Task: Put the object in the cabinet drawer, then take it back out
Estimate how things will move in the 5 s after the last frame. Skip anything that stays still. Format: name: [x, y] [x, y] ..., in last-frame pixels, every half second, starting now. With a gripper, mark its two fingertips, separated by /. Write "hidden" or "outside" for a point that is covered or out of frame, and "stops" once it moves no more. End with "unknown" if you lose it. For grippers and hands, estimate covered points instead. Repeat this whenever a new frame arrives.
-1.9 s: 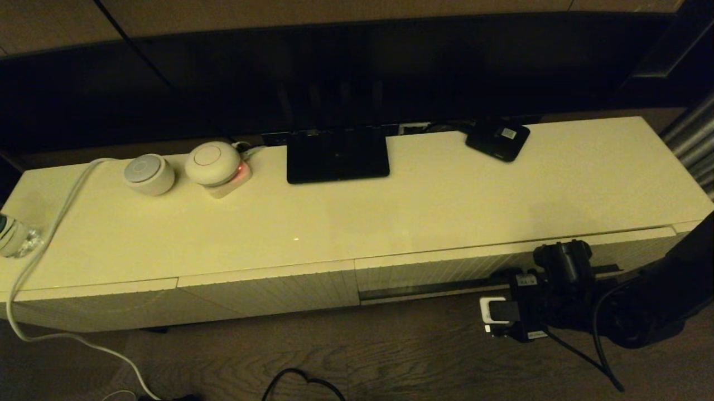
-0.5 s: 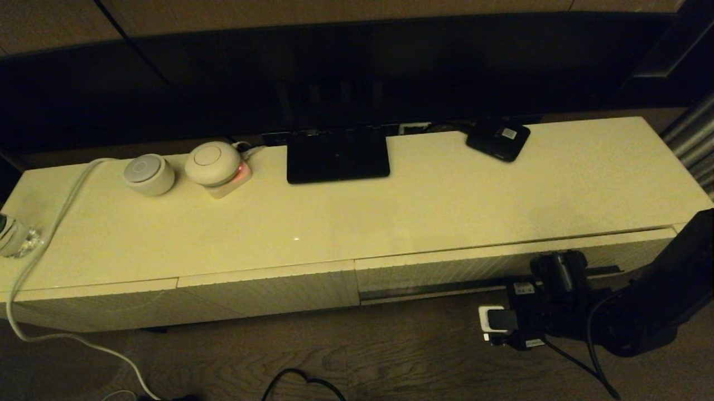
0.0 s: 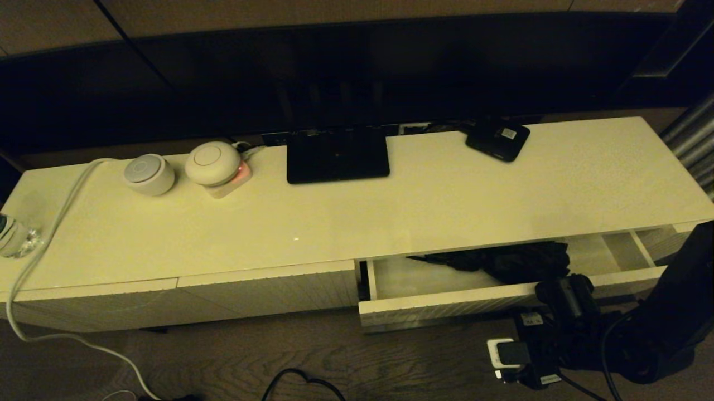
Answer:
white cabinet drawer: [508, 252] [513, 270] stops
black folded umbrella: [501, 256] [508, 272] stops
robot's right gripper: [513, 382]/[499, 325] outside/[512, 354] outside/[527, 345] outside/[592, 391] outside [659, 383]/[660, 382] [594, 341]/[596, 341] [546, 303]/[547, 303] [525, 287]/[526, 287] [522, 288]/[524, 288] [529, 309]/[531, 309]

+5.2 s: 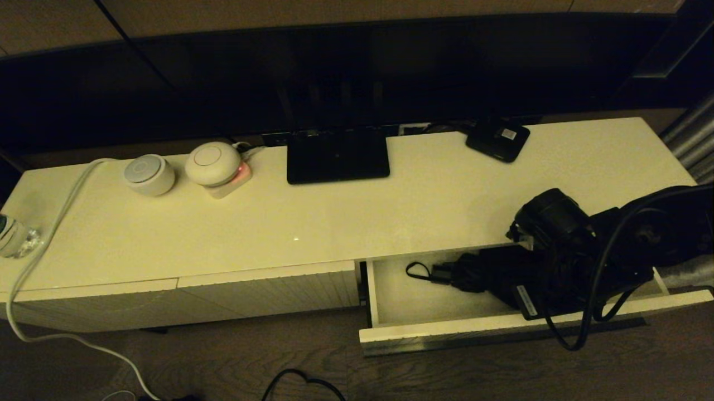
white cabinet drawer: [514, 273] [524, 303] [527, 314] [529, 322] stops
black folded umbrella: [509, 275] [518, 299] [522, 309] [525, 317] stops
robot's right gripper: [532, 323]/[533, 322] [547, 363]/[548, 363] [557, 377]/[558, 377] [555, 342]/[556, 341] [568, 341]/[568, 340] [560, 340]/[560, 339] [569, 348]/[555, 312] [573, 357]/[553, 302] [566, 351]/[546, 294] [556, 350]/[536, 293] [549, 354]/[530, 298]

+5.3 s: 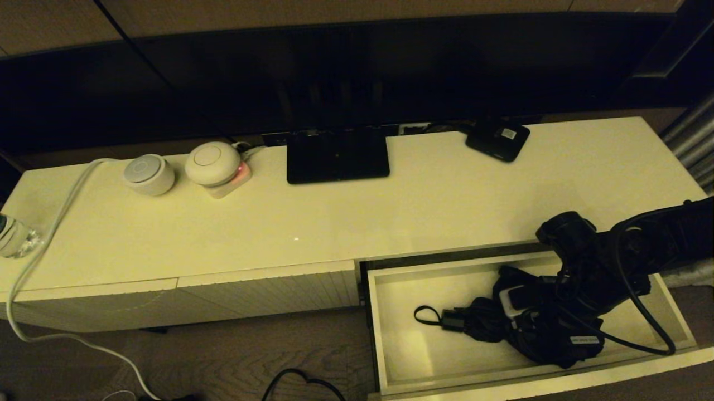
black folded umbrella: [525, 317] [527, 318] [532, 315] [538, 312] [559, 287] [580, 240] [547, 195] [537, 193] [534, 198] stops
robot's right gripper: [548, 356]/[529, 301] [544, 344]/[535, 318] [544, 331]/[542, 322] [562, 324]/[560, 316] [588, 305]/[586, 297] [616, 264]/[616, 255] [565, 215]/[566, 209] [546, 219]/[549, 201] [550, 215]/[562, 168] [596, 300]/[599, 248] [595, 381]/[595, 379]

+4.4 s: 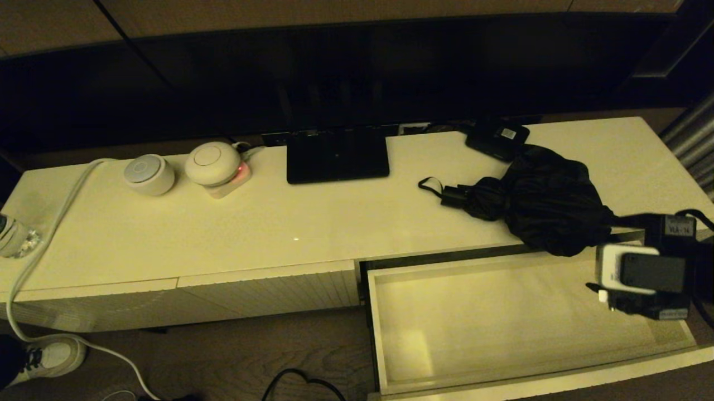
white cabinet drawer: [529, 322] [529, 322] [529, 322] [529, 322] [529, 322] [521, 295] [513, 269] [504, 238] [499, 221] stops
robot's right gripper: [588, 282]/[594, 222] [598, 365]/[597, 363] outside outside outside [551, 364]/[550, 363] [538, 320]/[538, 319] [528, 281]/[528, 280] [517, 255]/[517, 254] [554, 277]/[554, 276] [651, 290]/[652, 288]

